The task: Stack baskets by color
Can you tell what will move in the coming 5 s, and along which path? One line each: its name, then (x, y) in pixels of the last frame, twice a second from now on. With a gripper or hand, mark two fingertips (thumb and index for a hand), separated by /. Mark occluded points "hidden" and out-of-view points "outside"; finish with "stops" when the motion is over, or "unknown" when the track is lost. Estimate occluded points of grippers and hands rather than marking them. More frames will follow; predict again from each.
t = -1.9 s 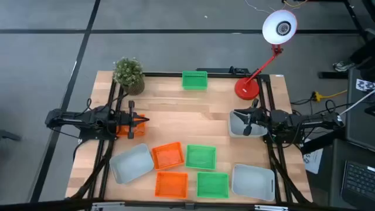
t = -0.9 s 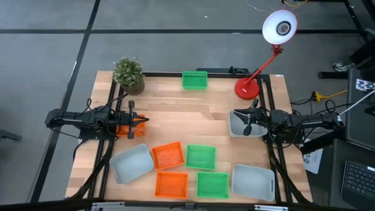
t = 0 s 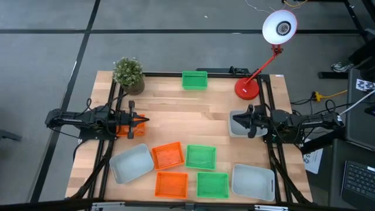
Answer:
robot's left gripper: (148, 120)/(148, 120) (145, 115)/(145, 115) (146, 109)/(146, 109) stops
robot's right gripper: (233, 118)/(233, 117) (237, 112)/(236, 110) (241, 127)/(239, 125) (251, 153)/(251, 151) (251, 160)/(251, 158) (244, 164)/(246, 158) (246, 167)/(248, 161) (254, 171)/(255, 164) (253, 170)/(254, 163) (251, 171)/(253, 164) (253, 168)/(254, 164)

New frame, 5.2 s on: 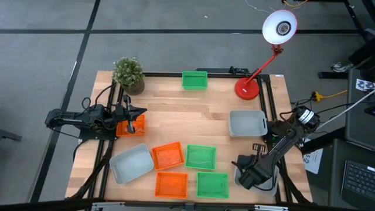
gray plastic basket: (256, 178) (249, 168) (241, 132) (247, 119) (253, 120) (252, 122) (252, 121) (251, 123) (250, 124) stops
robot's right gripper: (255, 161)/(255, 160) (244, 148)/(244, 148) (237, 113)/(237, 113) (244, 106)/(244, 106) (250, 110)/(250, 110) (249, 112)/(249, 112) (245, 105)/(245, 105) (244, 110)/(244, 110) (246, 114)/(246, 114) stops

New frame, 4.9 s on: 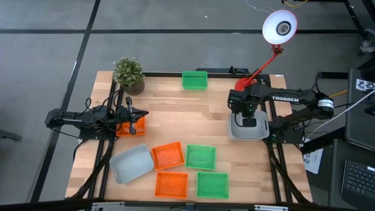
green plastic basket: (201, 157) (201, 157) (201, 157) (201, 157) (201, 158) (201, 159) (201, 160) (200, 160) (200, 160) (200, 161) (199, 141)
robot's right gripper: (246, 115)/(245, 112) (241, 111)/(241, 107) (221, 125)/(221, 121) (203, 142)/(204, 138) (199, 146)/(200, 142) (200, 147)/(201, 143) (199, 148)/(199, 144) (201, 152)/(201, 148) (208, 153)/(208, 150) (209, 154)/(209, 153) (208, 130)/(208, 130)

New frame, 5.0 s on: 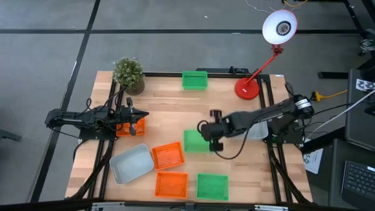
green plastic basket: (199, 141) (194, 91) (195, 73) (195, 75) (196, 77) (197, 79) stops
human hand: outside outside (237, 207)/(237, 198) outside outside outside (221, 198)/(220, 179) (220, 200)/(219, 182) (221, 200)/(220, 182) outside outside
robot's right gripper: (208, 130)/(208, 130) (203, 82)/(203, 82) (204, 68)/(204, 68) (202, 68)/(202, 68) (203, 71)/(204, 70) (205, 71)/(205, 69) (199, 64)/(199, 62) (199, 65)/(200, 64) (203, 75)/(203, 74) (218, 123)/(218, 122) (216, 179)/(216, 178)

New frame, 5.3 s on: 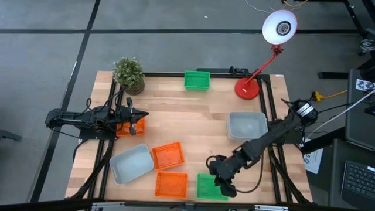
green plastic basket: (212, 187) (212, 187) (212, 187) (212, 186) (213, 180) (209, 145) (202, 93) (196, 71) (199, 73) stops
robot's right gripper: (216, 186)/(215, 184) (212, 181)/(212, 175) (212, 177)/(212, 171) (213, 178)/(213, 172) (213, 176)/(213, 176) (212, 132)/(212, 132) (207, 82)/(207, 82) (196, 65)/(196, 65) (199, 67)/(199, 67) stops

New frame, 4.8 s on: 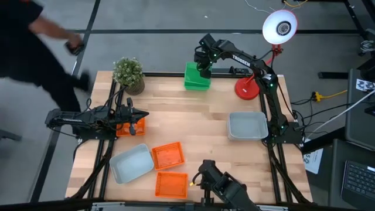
human hand: outside outside outside outside outside outside (220, 204)/(222, 192) (218, 200)/(218, 188) (217, 195)/(217, 179) (216, 206)/(214, 195) outside
robot's right gripper: (198, 68)/(198, 68) (200, 69)/(200, 69) (200, 71)/(200, 69) (200, 72)/(200, 69) (200, 72)/(200, 69) (192, 77)/(191, 75) (195, 76)/(195, 73) (199, 83)/(199, 81) (201, 77)/(201, 74) (198, 79)/(198, 77) (203, 97)/(203, 95)

